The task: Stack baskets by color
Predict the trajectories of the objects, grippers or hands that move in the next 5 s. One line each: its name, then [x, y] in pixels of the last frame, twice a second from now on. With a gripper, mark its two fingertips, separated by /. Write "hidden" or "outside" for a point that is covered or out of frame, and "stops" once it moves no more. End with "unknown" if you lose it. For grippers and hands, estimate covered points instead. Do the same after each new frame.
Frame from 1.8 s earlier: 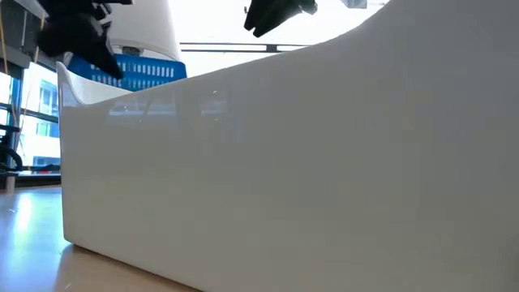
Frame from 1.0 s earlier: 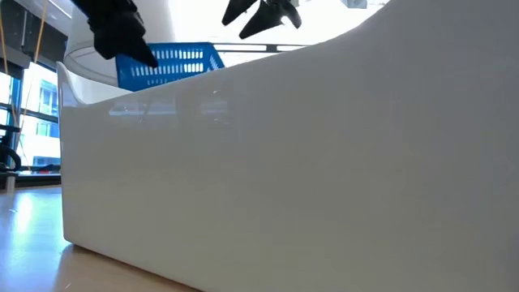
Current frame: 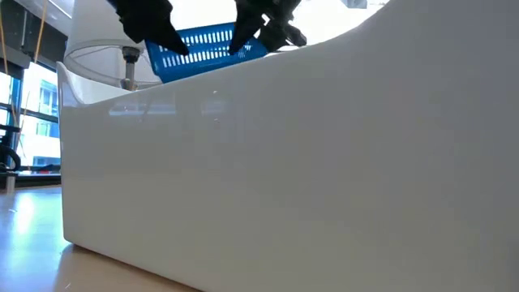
blue perforated basket: [209, 54] [216, 63] [229, 69] [264, 80] [332, 79] hidden hidden hidden hidden hidden hidden
left gripper: [186, 55]/[189, 53] [191, 60]/[194, 57] [198, 56]/[201, 53] [196, 50]/[200, 47] [186, 59]/[190, 55] [183, 61]/[188, 57] stops
right gripper: [231, 54]/[254, 58] [242, 64]/[249, 65] [254, 72]/[260, 72] [281, 84]/[287, 84] [334, 89]/[340, 89] [381, 81]/[387, 81] outside outside outside outside outside

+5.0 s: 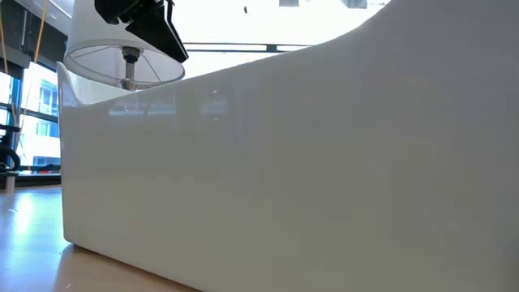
left gripper: [182, 62]/[187, 58] [182, 62]/[187, 58] [182, 62]/[187, 58] [181, 63]/[186, 59] [177, 72]/[187, 69] [176, 93]/[193, 89] [174, 114]/[199, 109] [157, 141]/[189, 133] [164, 151]/[176, 147] [181, 123]/[188, 119] [235, 76]/[241, 73]

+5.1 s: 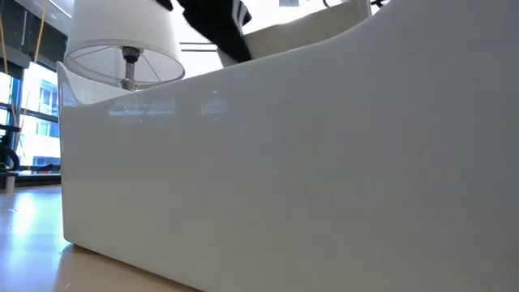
left gripper: [247, 67]/[253, 63] [243, 84]/[248, 82] [245, 99]/[250, 96] [243, 118]/[248, 116] [239, 128]/[246, 125] [233, 118]/[244, 115] [220, 92]/[236, 89] [201, 67]/[211, 64] [189, 39]/[195, 37] [182, 34]/[188, 31] [170, 41]/[176, 38]

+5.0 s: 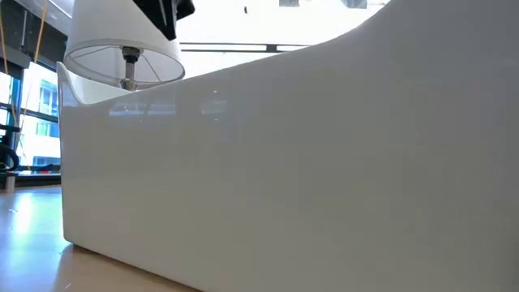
grey plastic basket: hidden hidden hidden [332, 51] [288, 57] hidden hidden hidden hidden hidden hidden
left gripper: [170, 41]/[176, 38] [141, 61]/[148, 58] [120, 70]/[131, 67] [93, 92]/[109, 93] [90, 103]/[109, 103] [93, 108]/[114, 107] [98, 111]/[120, 109] [97, 113]/[119, 111] [96, 114]/[118, 112] outside outside
right gripper: outside outside outside [345, 48]/[350, 50] [295, 54]/[301, 56] [285, 78]/[291, 79] [285, 106]/[291, 106] [287, 123]/[293, 123] [289, 132]/[295, 132] [293, 118]/[301, 118] [300, 90]/[310, 91]

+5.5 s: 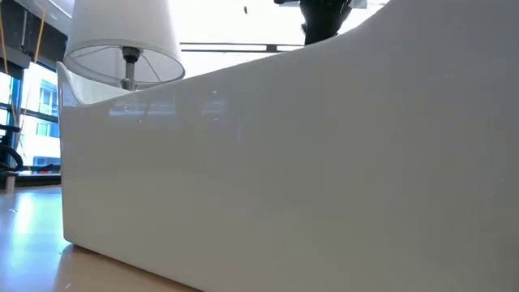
white plastic basket: [304, 166] [304, 166] [304, 166] [304, 166] [297, 165] [262, 161] [233, 156] [229, 62] [245, 32] [249, 52] [257, 89]
left gripper: outside outside outside [59, 31]/[138, 47] [52, 129]/[127, 125] [67, 167]/[110, 156] [78, 184]/[94, 174] [133, 82]/[140, 75] [217, 47]/[221, 42] [241, 67]/[245, 63] [247, 103]/[250, 99]
right gripper: [307, 62]/[319, 63] [304, 62]/[316, 64] [301, 63]/[313, 64] [298, 63]/[311, 65] [298, 63]/[311, 65] [299, 63]/[311, 65] [300, 62]/[312, 63] [308, 45]/[318, 46] [317, 23]/[325, 26] [322, 15]/[329, 19] [328, 20]/[337, 23]

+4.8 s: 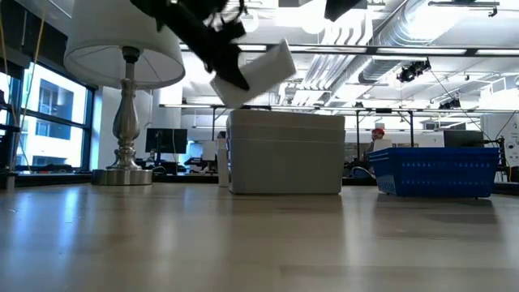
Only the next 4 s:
white plastic basket: [254, 75] [263, 109] [259, 118] [256, 126] [254, 128] [251, 132] [250, 135] [251, 147] [251, 149]
left gripper: [246, 91]/[249, 87] [248, 122]/[251, 118] [243, 128]/[246, 125] [237, 135]/[241, 132] [233, 136]/[237, 134] [231, 138]/[235, 136] [231, 139]/[236, 136] [230, 135]/[239, 131] [231, 118]/[238, 115]
right gripper: [325, 18]/[333, 21] [333, 23]/[341, 27] stops

